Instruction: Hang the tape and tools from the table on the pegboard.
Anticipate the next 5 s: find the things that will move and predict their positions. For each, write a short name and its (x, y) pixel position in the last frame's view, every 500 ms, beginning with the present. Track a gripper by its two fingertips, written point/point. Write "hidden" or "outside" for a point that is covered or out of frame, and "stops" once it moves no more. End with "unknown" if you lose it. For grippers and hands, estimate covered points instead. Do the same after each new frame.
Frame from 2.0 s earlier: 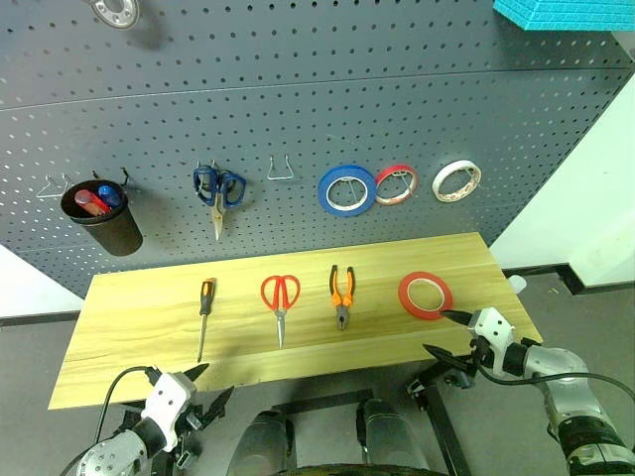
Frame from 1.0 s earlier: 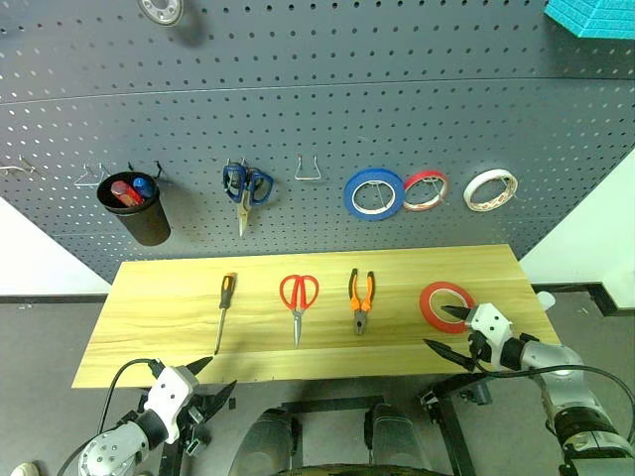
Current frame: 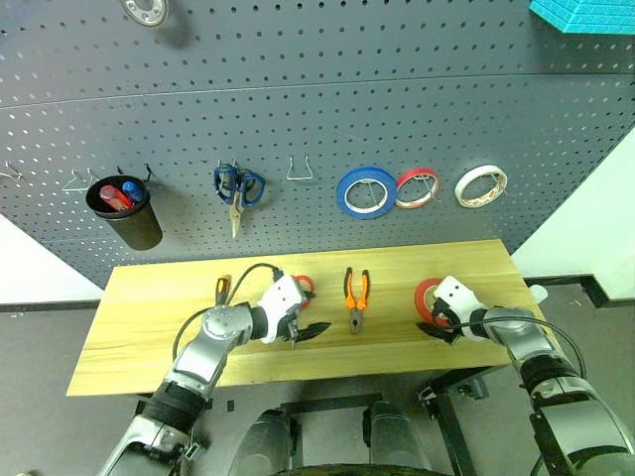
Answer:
red tape roll: (442, 302) (446, 301) (452, 300) (449, 261) (430, 214) (417, 196) (407, 191) (402, 190) (392, 187) stops
orange and black pliers: (356, 298) (357, 298) (357, 298) (356, 298) (355, 298) (354, 298) (347, 297) (343, 296) (338, 295) stops
red-handled scissors: (295, 300) (295, 300) (296, 300) (294, 300) (294, 300) (292, 300) (286, 300) (282, 301) (277, 302) stops
black and orange screwdriver: (219, 306) (220, 306) (220, 306) (219, 306) (219, 306) (218, 307) (211, 308) (208, 310) (202, 313) stops
left gripper: (316, 295)/(331, 323) (320, 298)/(334, 328) (315, 301)/(330, 331) (301, 294)/(317, 322) (292, 291)/(310, 318) (282, 295)/(299, 321) (256, 303)/(270, 329) (245, 297)/(258, 323) (248, 301)/(260, 329) (243, 301)/(256, 330) (243, 299)/(257, 327)
right gripper: (432, 297)/(416, 324) (436, 301)/(424, 320) (441, 307)/(434, 316) (444, 279)/(437, 295) (427, 236)/(420, 262) (402, 255)/(392, 288) (360, 277)/(344, 307) (337, 287)/(324, 309) (340, 302)/(331, 312) (341, 302)/(332, 309) (337, 300)/(325, 305)

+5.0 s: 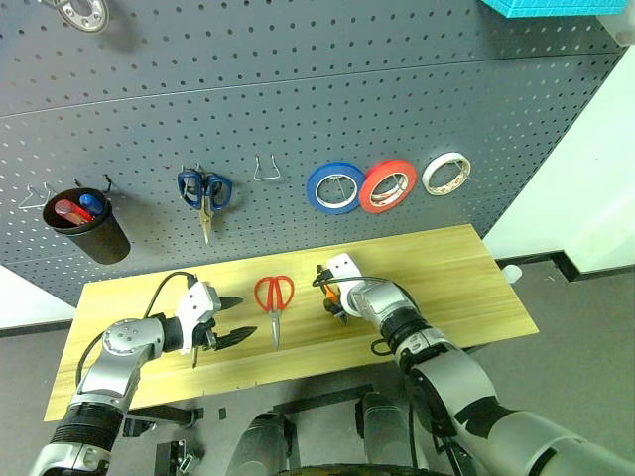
red tape roll: (388, 185) (388, 185) (390, 185) (399, 185) (397, 185) (397, 185) (397, 185) (398, 182) (399, 175) stops
orange and black pliers: (334, 294) (335, 293) (310, 267) (272, 200) (240, 96) (244, 97) (250, 106) (250, 101) (252, 102) (246, 93) (250, 121)
black and orange screwdriver: (198, 314) (198, 314) (198, 314) (203, 310) (202, 311) (201, 311) (202, 311) (201, 308) (196, 300) stops
left gripper: (243, 299)/(257, 327) (245, 298)/(260, 325) (197, 262)/(221, 283) (155, 224)/(187, 242) (169, 222)/(201, 242) (192, 238)/(220, 258) (198, 251)/(224, 273) (197, 268)/(224, 291) (189, 275)/(218, 297) (189, 277)/(217, 298) (185, 280)/(213, 301)
right gripper: (337, 300)/(325, 305) (338, 297)/(327, 300) (320, 267)/(307, 280) (290, 199)/(270, 225) (261, 106)/(230, 130) (260, 108)/(230, 126) (267, 115)/(239, 133) (268, 111)/(239, 128) (271, 111)/(242, 129) (265, 102)/(236, 120) (270, 124)/(241, 144)

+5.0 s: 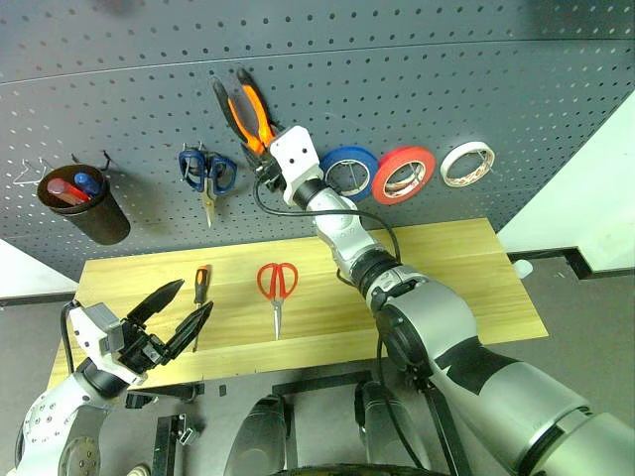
red tape roll: (404, 176) (405, 175) (406, 176) (409, 176) (412, 177) (413, 177) (412, 177) (411, 177) (419, 179) (413, 178) (413, 178)
orange and black pliers: (250, 121) (275, 131) (275, 135) (279, 135) (282, 134) (284, 134) (283, 134) (281, 134) (292, 135) (285, 135) (285, 135)
black and orange screwdriver: (199, 298) (200, 298) (201, 298) (204, 297) (206, 297) (206, 297) (206, 297) (204, 297) (211, 294) (206, 297) (206, 297)
left gripper: (185, 280)/(213, 301) (179, 274)/(208, 296) (167, 279)/(198, 295) (214, 285)/(251, 288) (249, 301)/(281, 304) (268, 306)/(290, 308) (265, 301)/(278, 303) (248, 292)/(258, 294) (201, 308)/(207, 310) (264, 300)/(278, 302) (269, 299)/(286, 302)
right gripper: (270, 124)/(241, 144) (293, 86)/(248, 125) (280, 137)/(234, 196) (330, 233)/(318, 286) (351, 267)/(349, 320) (367, 289)/(366, 337) (372, 282)/(370, 329) (371, 271)/(366, 316) (363, 250)/(355, 297) stops

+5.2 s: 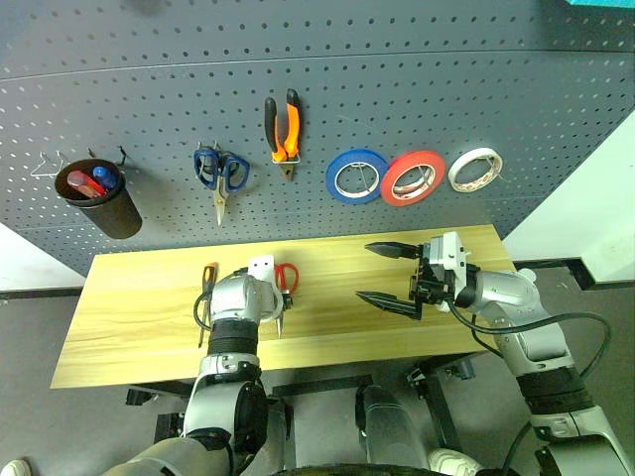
red-handled scissors: (279, 290) (273, 287) (266, 283) (256, 276) (230, 257) (187, 219) (164, 184) (190, 190) (206, 192) (217, 189) (208, 188)
left gripper: (271, 298)/(290, 301) (265, 297)/(280, 299) (258, 294)/(268, 297) (248, 289)/(254, 291) (223, 269)/(229, 271) (184, 231)/(190, 234) (163, 199)/(169, 201) (174, 227)/(188, 229) (167, 276)/(198, 279) (184, 286)/(214, 291) (190, 285)/(209, 289)
right gripper: (364, 246)/(355, 292) (365, 245)/(356, 291) (366, 245)/(357, 290) (366, 244)/(357, 290) (366, 227)/(357, 277) (365, 210)/(356, 266) (362, 213)/(353, 270) (362, 216)/(354, 272) (362, 220)/(354, 275) (361, 228)/(353, 283) (366, 244)/(360, 299)

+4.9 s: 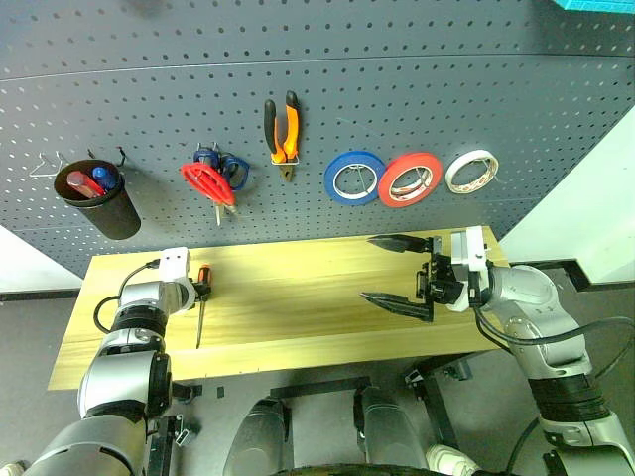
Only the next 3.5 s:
red-handled scissors: (210, 186) (196, 192) (197, 187) (207, 191) (212, 192) (208, 192) stops
black and orange screwdriver: (202, 297) (198, 298) (173, 316) (14, 115) (8, 107) (45, 121) (82, 145) (119, 169)
left gripper: (189, 285)/(210, 289) (193, 287)/(202, 289) (176, 303)/(183, 308) outside (0, 65)/(1, 70) (58, 145)/(74, 153) (113, 225)/(136, 238) (169, 304)/(197, 322)
right gripper: (367, 239)/(359, 294) (363, 266)/(363, 320) (363, 266)/(363, 320) (350, 197)/(344, 259) (352, 201)/(345, 262) (373, 224)/(364, 277) (398, 249)/(386, 295) (423, 275)/(408, 313)

